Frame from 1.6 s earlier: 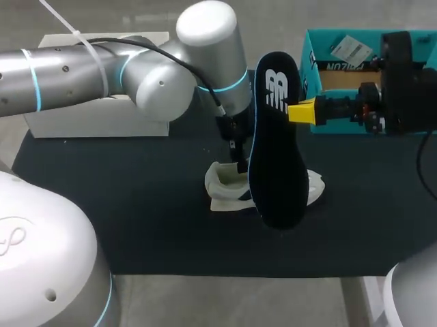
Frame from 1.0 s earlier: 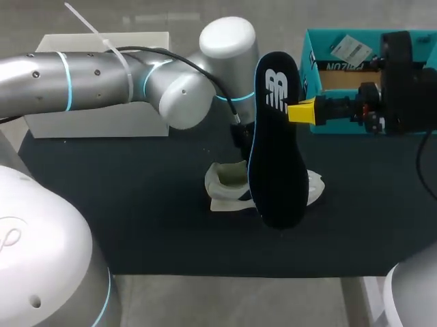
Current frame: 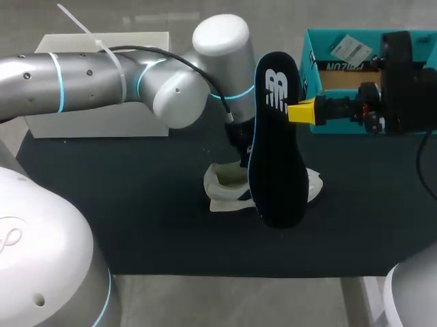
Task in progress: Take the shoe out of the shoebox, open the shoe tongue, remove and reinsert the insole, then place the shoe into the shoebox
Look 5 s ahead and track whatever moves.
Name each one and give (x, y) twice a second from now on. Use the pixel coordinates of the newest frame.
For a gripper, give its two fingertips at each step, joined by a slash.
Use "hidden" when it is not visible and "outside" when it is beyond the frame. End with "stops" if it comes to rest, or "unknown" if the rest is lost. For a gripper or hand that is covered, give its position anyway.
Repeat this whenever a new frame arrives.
white sneaker: (262, 186) (252, 178) (243, 169) (234, 163) (237, 162) (239, 160) (237, 161) (237, 164) stops
robot's left gripper: (252, 165)/(252, 166) (243, 145)/(243, 146) (241, 137)/(240, 137) (238, 141)/(237, 141) (244, 137)/(243, 137) (244, 138)/(243, 138) (240, 138)/(239, 138) (247, 146)/(246, 146) (264, 144)/(249, 141) (274, 104)/(241, 107) (266, 90)/(241, 98)

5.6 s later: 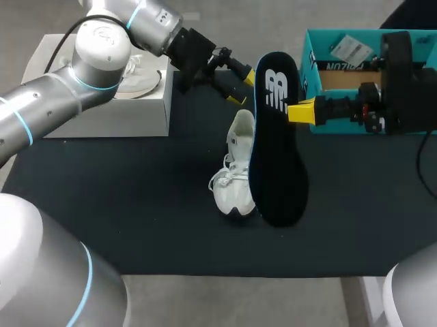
black and blue insole: (278, 143) (290, 123) (303, 103) (315, 83) (307, 78) (298, 73) (288, 74) (275, 80) (265, 73) (259, 64) (255, 54)
robot's left gripper: (259, 88)/(245, 101) (253, 48)/(240, 71) (257, 62)/(249, 84) (266, 61)/(263, 84) (285, 69)/(283, 90) (294, 80)/(294, 87) (291, 89)/(291, 89) (276, 88)/(276, 89) (264, 87)/(264, 88) (259, 75)/(260, 75) (260, 73)/(260, 73)
robot's right gripper: (289, 115)/(289, 115) (321, 81)/(321, 82) (340, 68)/(340, 68) (330, 51)/(330, 52) (313, 38)/(313, 39) (299, 39)/(299, 39) (312, 36)/(311, 54) (326, 47)/(322, 69) (328, 54)/(324, 72) (330, 60)/(327, 78) (327, 65)/(323, 83)

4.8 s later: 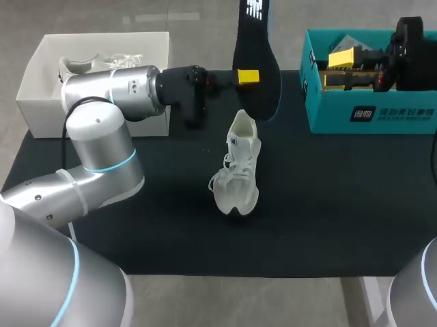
black and blue insole: (257, 58) (253, 52) (249, 52) (245, 57) (241, 65) (241, 58) (241, 63) (240, 68) (238, 72) (236, 76) (240, 79)
robot's left gripper: (259, 77)/(259, 77) (255, 64)/(256, 65) (251, 64)/(251, 64) (243, 69)/(243, 70) (241, 65)/(241, 67) (242, 53)/(242, 54) (241, 51)/(241, 53) (237, 46)/(237, 47) (237, 45)/(237, 44) (238, 47)/(238, 46) (239, 50)/(238, 49)
robot's right gripper: (329, 63)/(325, 81) (324, 69)/(320, 86) (320, 73)/(316, 88) (313, 80)/(309, 96) (311, 82)/(307, 98) (310, 79)/(305, 95) (313, 80)/(307, 99) (314, 84)/(307, 102) (310, 88)/(304, 107) (307, 87)/(301, 105) (312, 81)/(306, 97)

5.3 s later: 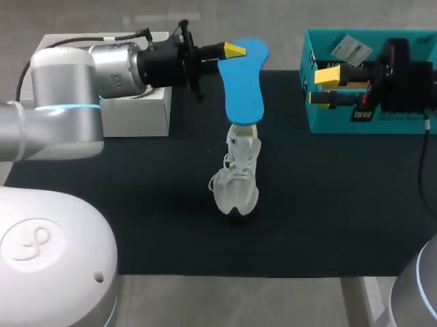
black and blue insole: (243, 80) (251, 83) (259, 86) (268, 89) (272, 83) (274, 84) (271, 88) stops
robot's left gripper: (246, 56)/(246, 54) (253, 52)/(253, 51) (256, 60)/(256, 59) (266, 62)/(266, 61) (271, 56)/(271, 54) (274, 59)/(274, 58) (269, 64)/(269, 63) (269, 65)/(269, 63) (274, 65)/(274, 63) stops
robot's right gripper: (315, 80)/(310, 98) (315, 73)/(315, 93) (319, 46)/(325, 73) (291, 20)/(318, 51) (280, 31)/(323, 51) (271, 32)/(321, 36) (262, 28)/(313, 27) (264, 31)/(314, 34) (251, 39)/(301, 42) stops

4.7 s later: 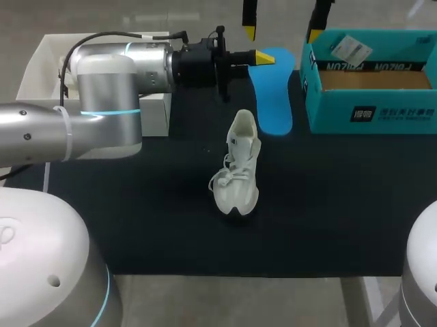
black and blue insole: (272, 90) (272, 90) (272, 91) (272, 91) (272, 91) (272, 91) (272, 91) (272, 91) (272, 91) (271, 83) (271, 72)
robot's left gripper: (274, 64)/(274, 63) (274, 64)/(274, 63) (274, 64)/(274, 63) (274, 64)/(274, 63) (274, 64)/(274, 63) (274, 64)/(274, 63) (274, 64)/(274, 63) (274, 64)/(274, 63) (274, 64)/(274, 63) (272, 58)/(272, 57) (269, 36)/(269, 36)
robot's right gripper: (254, 40)/(303, 43) (253, 40)/(303, 43) (270, 41)/(315, 57) (298, 44)/(336, 70) (306, 49)/(334, 77) (314, 52)/(327, 81) (340, 58)/(325, 92) (335, 63)/(323, 94) (337, 63)/(332, 94) stops

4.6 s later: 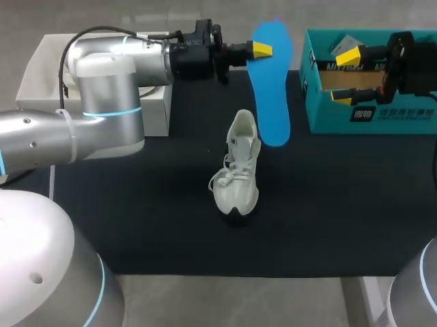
black and blue insole: (271, 81) (271, 69) (272, 58) (271, 49) (269, 52) (270, 49) (273, 45) (280, 47) (283, 55) (290, 58) (295, 55)
robot's left gripper: (271, 54)/(271, 53) (268, 37)/(268, 36) (266, 37)/(266, 37) (273, 42)/(273, 43) (268, 51)/(268, 53) (268, 54)/(268, 55) (274, 54)/(274, 55) (282, 62)/(282, 63) (286, 68)/(285, 69) (291, 69)/(291, 70) (298, 66)/(298, 67)
robot's right gripper: (336, 64)/(332, 95) (337, 64)/(332, 95) (337, 64)/(332, 95) (336, 64)/(332, 95) (337, 64)/(332, 95) (336, 64)/(331, 95) (336, 64)/(332, 95) (330, 58)/(327, 88) (318, 54)/(317, 80) (308, 57)/(308, 68) (304, 61)/(304, 68)

